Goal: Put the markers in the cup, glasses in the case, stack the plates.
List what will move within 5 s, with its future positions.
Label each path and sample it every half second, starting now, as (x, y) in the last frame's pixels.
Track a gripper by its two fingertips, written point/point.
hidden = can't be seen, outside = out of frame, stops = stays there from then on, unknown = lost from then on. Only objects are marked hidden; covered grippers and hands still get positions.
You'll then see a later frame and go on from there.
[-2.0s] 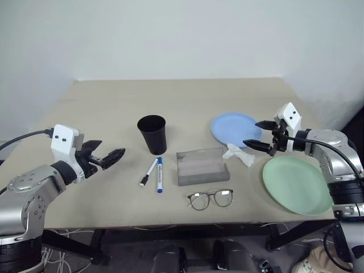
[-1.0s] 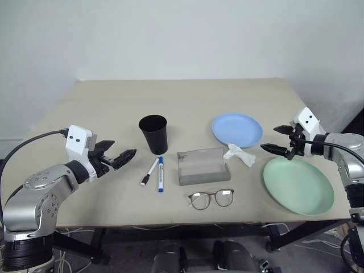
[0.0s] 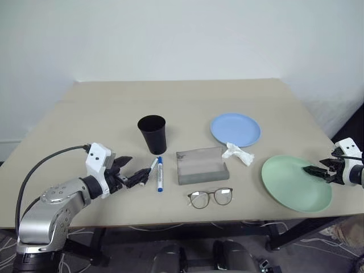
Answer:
green plate: (297, 184) (291, 176) (286, 168) (268, 155) (239, 122) (225, 118) (221, 123) stops
crumpled white tissue: (238, 154) (237, 152) (227, 147) (224, 147) stops
dark-framed eyeglasses: (210, 198) (210, 196) (205, 188) (202, 191) stops
gray glasses case: (202, 166) (201, 165) (195, 160) (191, 163) stops
blue-capped marker: (160, 174) (160, 173) (155, 171) (151, 175) stops
black-capped marker: (149, 172) (148, 171) (144, 170) (140, 174) stops
left gripper: (133, 158)/(151, 168) (132, 163)/(149, 176) (127, 163)/(145, 176) (127, 162)/(144, 176) (125, 160)/(143, 175) (123, 164)/(141, 178) (120, 163)/(140, 178) (119, 162)/(139, 177) stops
right gripper: (319, 161)/(302, 168) (310, 163)/(307, 162) (309, 161)/(307, 159) (293, 144)/(291, 142) (267, 117)/(265, 115) (251, 114)/(249, 113) (244, 115)/(242, 117) (234, 115)/(226, 119) (230, 129)/(222, 136) (230, 138)/(222, 145) (229, 146)/(222, 152)

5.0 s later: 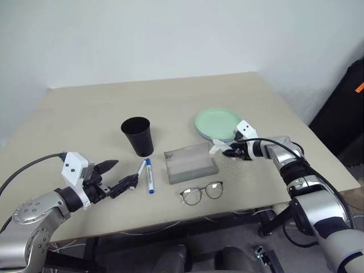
crumpled white tissue: (224, 148) (222, 145) (217, 107) (217, 129) (216, 129) (218, 129) (218, 129) (219, 129) (220, 129) stops
dark-framed eyeglasses: (202, 193) (202, 193) (200, 193) (201, 193) (200, 192) (202, 192) (203, 191) (204, 191) (206, 191) (209, 192) (203, 174)
blue-capped marker: (150, 176) (150, 176) (149, 176) (150, 175) (148, 176) (150, 175) (151, 174) (152, 173) (154, 173) stops
left gripper: (119, 161)/(139, 174) (119, 160)/(139, 174) (119, 158)/(139, 171) (118, 154)/(138, 167) (144, 140)/(159, 161) (177, 160)/(184, 183) (193, 169)/(197, 189) (206, 177)/(208, 195) (209, 186)/(210, 192) (212, 188)/(212, 191) (207, 171)/(207, 173)
right gripper: (229, 146)/(222, 152) (225, 145)/(222, 148) (223, 107)/(219, 110) (229, 102)/(217, 110) (227, 130)/(224, 141) (234, 146)/(234, 159) (240, 147)/(243, 167) (246, 146)/(248, 167) stops

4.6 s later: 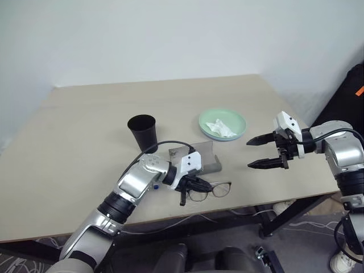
dark-framed eyeglasses: (209, 191) (202, 170) (197, 158) (198, 167) (199, 175) (198, 177) (197, 178) (198, 178) (198, 179) (198, 180) (197, 183)
gray glasses case: (195, 162) (196, 161) (197, 161) (198, 166) (200, 172) (200, 172) (200, 172) (200, 172) (200, 174) (200, 178) (200, 183)
left gripper: (212, 187)/(213, 189) (206, 167)/(206, 169) (201, 155)/(201, 158) (201, 164)/(201, 167) (201, 173)/(201, 176) (202, 162)/(202, 164) (202, 128)/(204, 130) (199, 143)/(199, 145) (197, 155)/(197, 157) (198, 163)/(198, 166) (199, 170)/(199, 173)

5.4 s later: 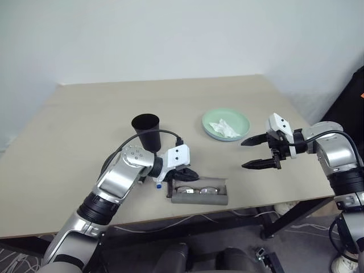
dark-framed eyeglasses: (197, 191) (196, 179) (196, 179) (196, 179) (196, 179) (196, 179) (196, 179) hidden hidden hidden hidden
gray glasses case: (200, 191) (198, 175) (198, 175) (198, 175) (198, 175) (199, 177) (200, 181) stops
left gripper: (198, 176)/(199, 178) (193, 159)/(194, 161) (190, 148)/(194, 153) (188, 137)/(194, 145) (186, 144)/(189, 147) (191, 161)/(192, 163) (192, 169)/(193, 171) (192, 168)/(193, 171) (181, 152)/(183, 155) (168, 154)/(176, 156) (155, 156)/(170, 158)
right gripper: (241, 144)/(241, 166) (239, 143)/(240, 164) (239, 143)/(240, 164) (239, 143)/(240, 164) (239, 143)/(240, 164) (239, 143)/(239, 164) (238, 143)/(239, 164) (238, 143)/(239, 164) (236, 144)/(237, 165) (234, 144)/(236, 166) (233, 145)/(235, 166)

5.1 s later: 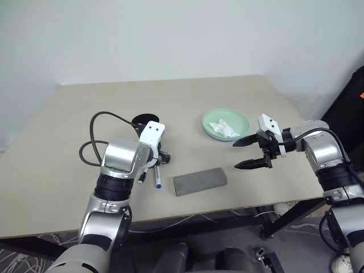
blue-capped marker: (157, 171) (157, 171) (159, 171) (158, 172) (181, 150) (179, 120) (150, 94) (148, 101) (146, 105) (148, 120) (146, 126)
left gripper: (152, 156)/(168, 159) (151, 164)/(169, 166) (151, 168)/(169, 169) (156, 167)/(163, 169) (182, 146)/(186, 148) (179, 116)/(184, 118) (147, 89)/(154, 89) (145, 96)/(151, 96) (143, 100)/(149, 101) (141, 113)/(154, 117) (142, 135)/(158, 140)
right gripper: (233, 146)/(234, 167) (232, 146)/(234, 167) (232, 146)/(234, 167) (232, 146)/(234, 167) (232, 146)/(234, 167) (232, 146)/(234, 167) (232, 146)/(233, 167) (234, 132)/(234, 154) (236, 115)/(235, 137) stops

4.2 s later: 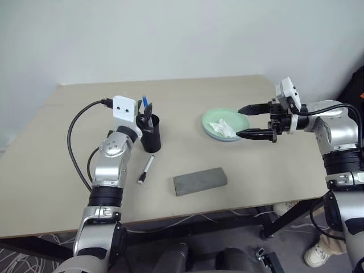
blue-capped marker: (149, 116) (147, 122) (146, 128) (144, 133) (144, 133) (144, 133) (143, 133) (142, 133) hidden hidden (143, 133)
left gripper: (140, 100)/(152, 103) (141, 122)/(156, 126) (142, 144)/(159, 149) (142, 162)/(160, 168) (138, 166)/(157, 172) (140, 168)/(155, 172) (144, 168)/(153, 171) (147, 164)/(154, 167) (152, 155)/(162, 160) (158, 145)/(171, 153) (147, 153)/(162, 160)
right gripper: (237, 111)/(235, 134) (236, 114)/(234, 135) (235, 116)/(233, 137) (234, 117)/(232, 138) stops

